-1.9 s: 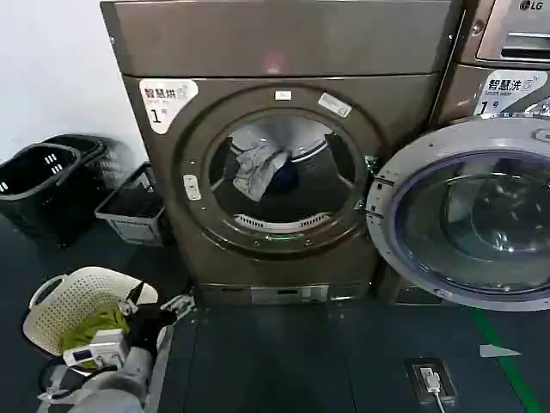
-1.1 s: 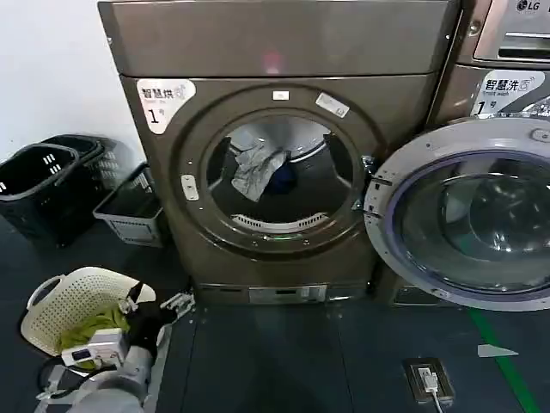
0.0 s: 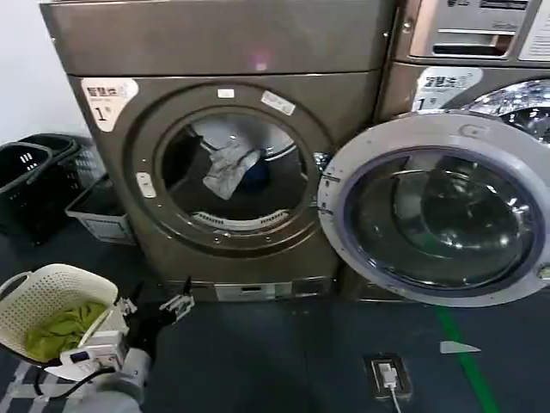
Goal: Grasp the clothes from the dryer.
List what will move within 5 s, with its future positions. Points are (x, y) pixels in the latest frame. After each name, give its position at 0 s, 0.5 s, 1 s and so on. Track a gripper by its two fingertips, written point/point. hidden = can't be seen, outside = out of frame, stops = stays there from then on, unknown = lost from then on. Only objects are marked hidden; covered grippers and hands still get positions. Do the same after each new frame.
gray garment: (229, 169) (222, 169) (216, 168) (216, 171) (217, 175) (212, 182) (209, 188) (205, 196) (199, 206) (191, 217) (183, 231)

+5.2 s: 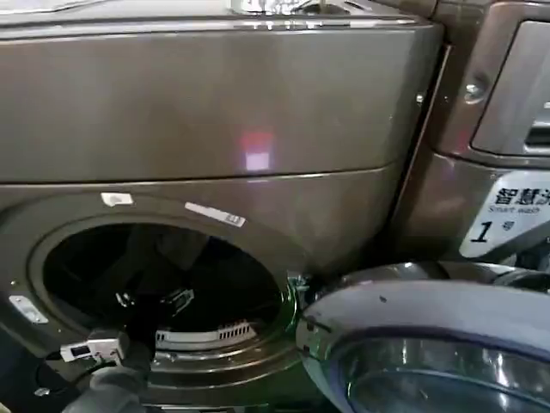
robot gripper: (140, 271)/(190, 269) (141, 270)/(191, 269) (142, 268)/(192, 268) (145, 257)/(189, 257) (150, 243)/(189, 243) (156, 230)/(190, 230) (156, 224)/(188, 224) (153, 221)/(183, 221) stops

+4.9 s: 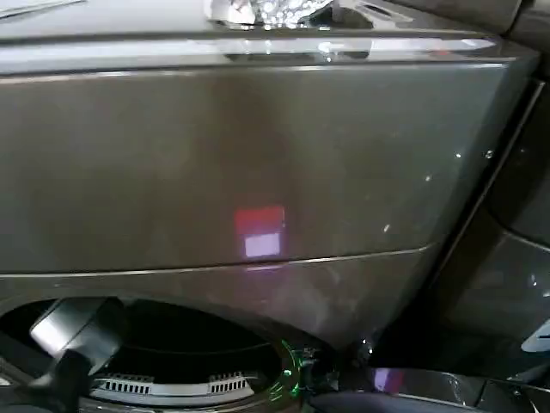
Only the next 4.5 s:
robot gripper: (156, 221)/(180, 221) (158, 224)/(181, 224) (159, 226)/(181, 226) (164, 227)/(179, 227) (170, 226)/(175, 226) (168, 223)/(174, 223) (167, 220)/(172, 220) (166, 218)/(171, 218) (167, 219)/(172, 219) (170, 223)/(176, 223)

